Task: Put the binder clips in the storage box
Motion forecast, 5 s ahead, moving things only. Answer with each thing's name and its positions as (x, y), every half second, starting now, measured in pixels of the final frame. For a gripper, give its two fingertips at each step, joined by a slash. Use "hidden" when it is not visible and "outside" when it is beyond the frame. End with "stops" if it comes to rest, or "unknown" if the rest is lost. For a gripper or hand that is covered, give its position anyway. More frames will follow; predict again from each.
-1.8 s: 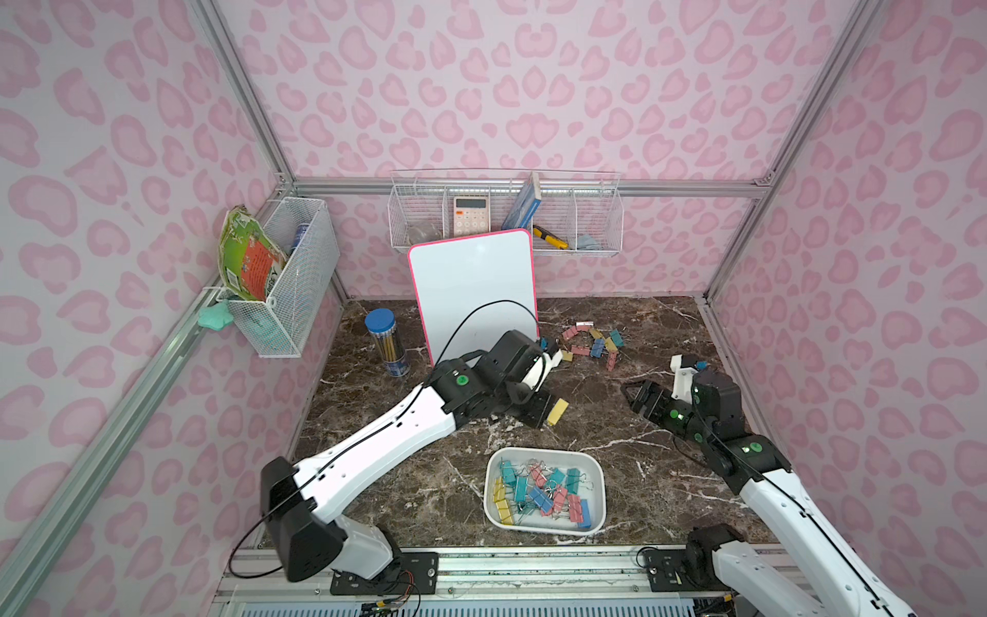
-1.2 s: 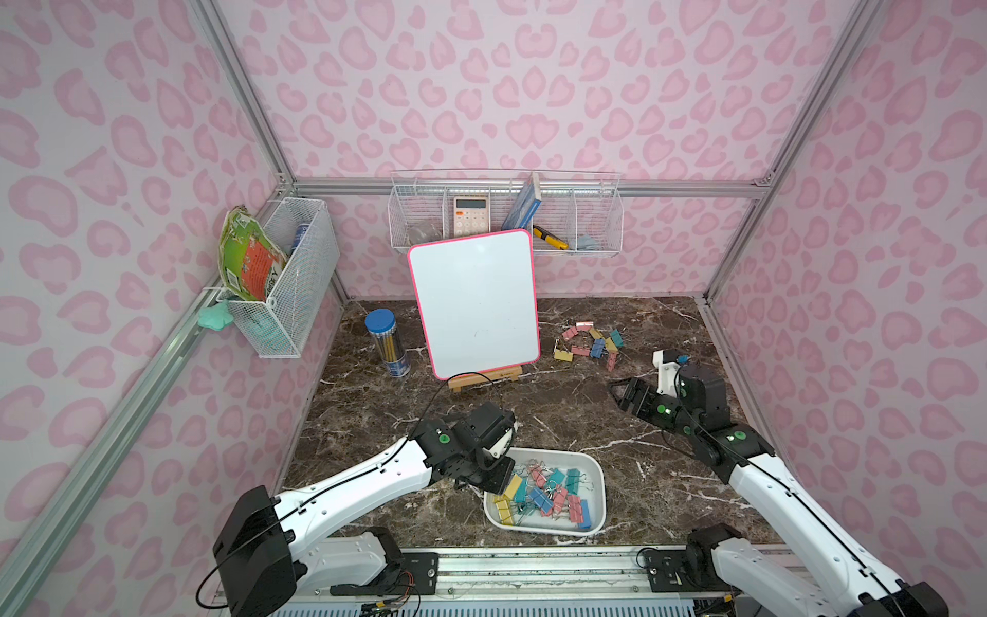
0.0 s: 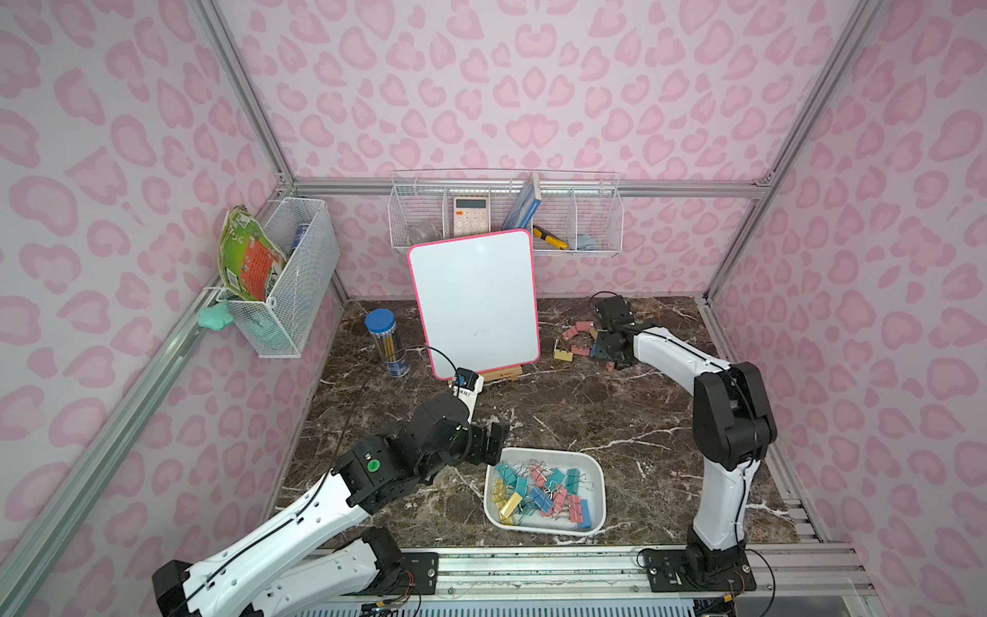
pink binder clip: (611, 362) hidden hidden hidden (583, 498) stops
yellow binder clip: (563, 355) (563, 355) (563, 355) (563, 355) (563, 355) (563, 355) (563, 355) (562, 356) (564, 357) (568, 356) (577, 427)
robot's left gripper: (466, 413)/(508, 428) (464, 413)/(506, 427) (463, 412)/(506, 426) (462, 397)/(505, 403) (467, 395)/(510, 401) (478, 393)/(519, 403) (478, 399)/(519, 410) (478, 399)/(519, 411) (479, 399)/(519, 411) (477, 397)/(518, 407) (480, 385)/(522, 393)
robot's right gripper: (605, 350)/(623, 353) (610, 356)/(617, 356) (623, 345)/(627, 346) (574, 456)/(577, 456) (563, 478)/(589, 472) (596, 335)/(617, 340) (564, 330)/(580, 332) (556, 336)/(565, 336) (562, 340)/(566, 340) (575, 335)/(576, 335) (584, 435)/(585, 434)

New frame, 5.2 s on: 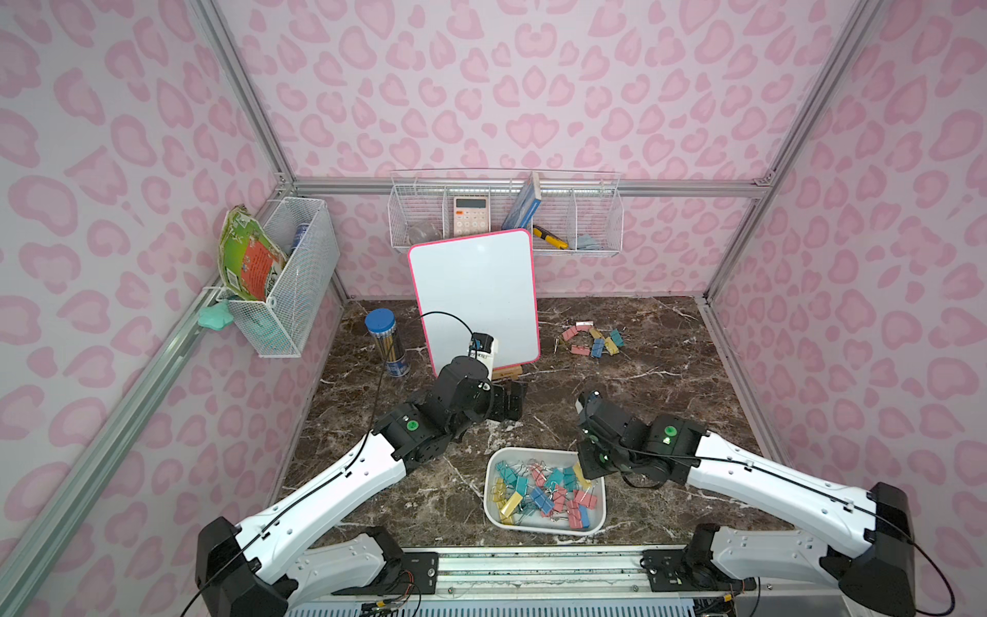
yellow binder clip: (594, 333) (594, 333) hidden hidden hidden hidden hidden (568, 403) hidden hidden (563, 469)
robot's left gripper: (485, 378)/(527, 386) (480, 381)/(522, 390) (471, 383)/(513, 391) (469, 388)/(511, 397) (468, 389)/(510, 398) (468, 387)/(510, 397) (467, 387)/(510, 396) (475, 385)/(516, 395) (490, 379)/(531, 387) (497, 370)/(538, 379) (504, 361)/(544, 370)
robot's right gripper: (584, 455)/(585, 454) (542, 467)/(562, 459) (565, 342)/(581, 344) (549, 341)/(562, 343) (553, 334)/(570, 337) (554, 339)/(560, 339) (563, 331)/(565, 332) (576, 369)/(578, 369) (574, 470)/(577, 469) (562, 418)/(583, 416) (610, 331)/(633, 340)

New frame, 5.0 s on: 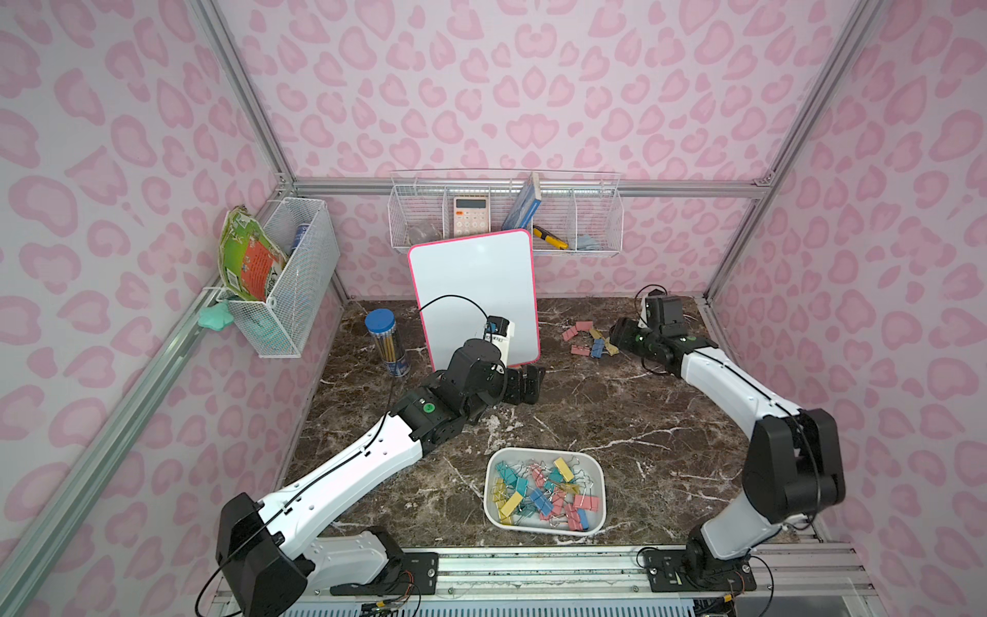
blue binder clip: (597, 349) (597, 349) (597, 350) (598, 361) (585, 401) (526, 483) stops
robot's left gripper: (504, 361)/(544, 370) (504, 364)/(545, 373) (502, 371)/(542, 381) (502, 370)/(542, 380) (503, 363)/(544, 372) (490, 360)/(532, 367) (490, 361)/(532, 370) (493, 368)/(534, 379) (489, 374)/(530, 384) stops
robot's right gripper: (610, 331)/(633, 340) (591, 326)/(611, 337) (598, 340)/(605, 344) (608, 331)/(609, 331) (596, 408)/(597, 408) (530, 478)/(531, 478) (543, 413)/(560, 413) (591, 313)/(606, 319) (579, 341)/(595, 349) (572, 340)/(585, 349) (581, 345)/(582, 346)

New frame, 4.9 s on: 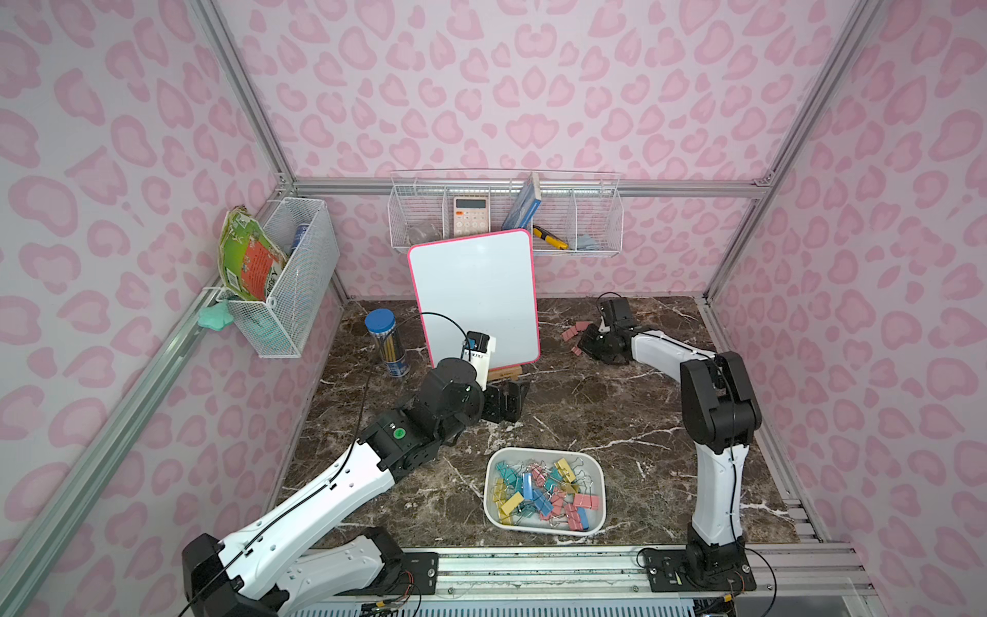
pink binder clip: (580, 350) (578, 341) (524, 457) (517, 472) (514, 480) stops
yellow binder clip: hidden hidden (598, 333) (598, 333) (598, 333) (598, 333) (601, 336) (601, 336) (606, 337) (599, 382) (577, 466)
robot's left gripper: (488, 374)/(529, 384) (481, 374)/(523, 383) (460, 366)/(504, 369) (453, 367)/(498, 370) (461, 366)/(505, 372) (467, 373)/(510, 384) (464, 375)/(507, 386) (464, 375)/(507, 386) (464, 375)/(508, 385) (472, 372)/(515, 383) (477, 364)/(520, 373)
robot's right gripper: (580, 346)/(582, 347) (583, 344)/(583, 345) (532, 460)/(533, 460) (513, 475)/(527, 469) (603, 329)/(616, 336) (587, 306)/(603, 308) (591, 326)/(607, 326) (595, 326)/(599, 326) (600, 323)/(601, 323) (616, 347)/(617, 347) (581, 459)/(582, 459)

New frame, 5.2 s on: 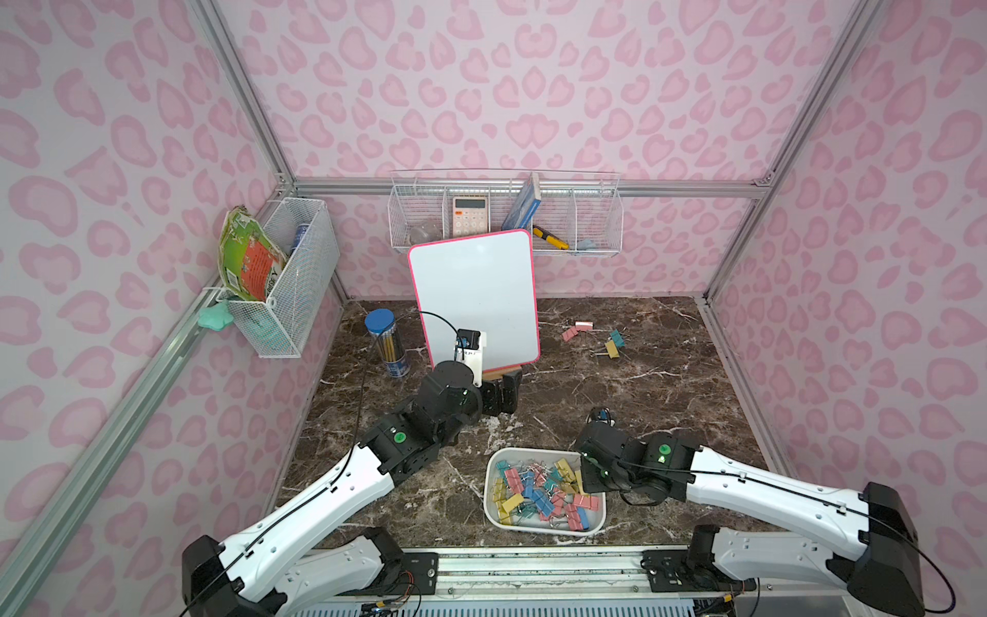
yellow binder clip: (612, 349) (612, 349) (612, 349) (612, 349) (605, 352) (603, 355) (603, 356) hidden hidden (563, 492) (563, 492)
robot's left gripper: (478, 365)/(521, 373) (481, 364)/(523, 373) (484, 369)/(525, 379) (477, 375)/(518, 385) (472, 377)/(513, 388) (473, 378)/(514, 389) (470, 377)/(511, 388) (464, 376)/(506, 386) (454, 372)/(498, 377) (459, 370)/(502, 375) (456, 375)/(499, 383)
robot's right gripper: (588, 472)/(589, 471) (577, 415)/(593, 417) (613, 321)/(626, 330) (598, 332)/(617, 343) (594, 342)/(611, 350) (597, 347)/(613, 354) (600, 351)/(609, 354) (605, 345)/(614, 348) (554, 469)/(565, 469) (570, 368)/(588, 374) (625, 296)/(635, 311)

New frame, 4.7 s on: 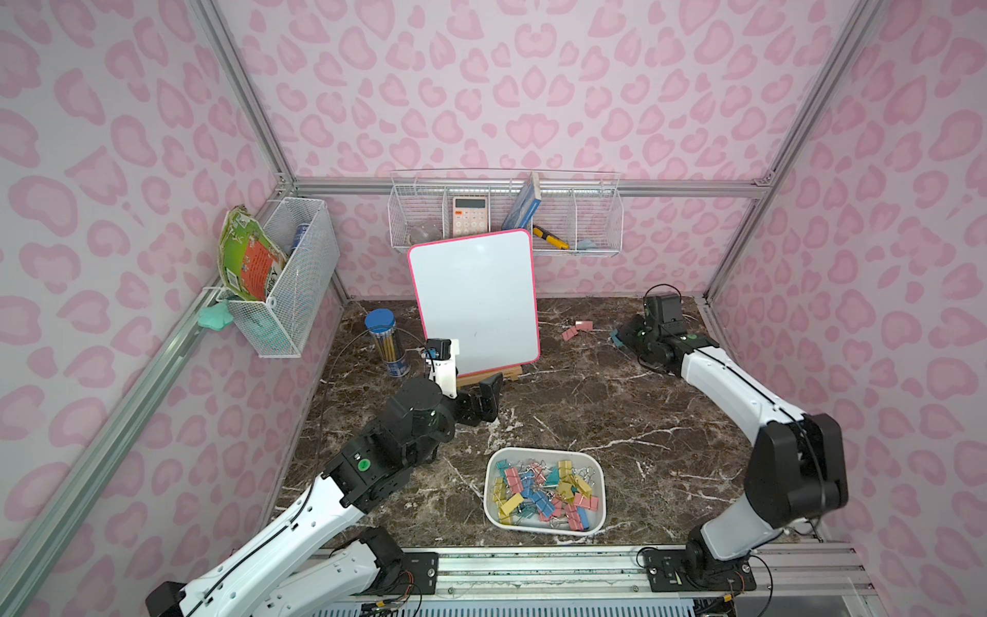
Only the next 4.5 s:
robot's left gripper: (458, 369)/(502, 376) (454, 376)/(496, 383) (451, 375)/(493, 383) (444, 379)/(486, 387) (437, 381)/(480, 388) (432, 383)/(475, 391) (416, 389)/(460, 397) (409, 392)/(454, 400) stops
robot's right gripper: (618, 328)/(632, 340) (621, 296)/(631, 312) (621, 310)/(632, 327) (621, 308)/(629, 323) (601, 318)/(611, 334) (608, 306)/(623, 327) (610, 316)/(620, 343) (609, 316)/(616, 345) (613, 329)/(615, 341) (617, 340)/(618, 344)

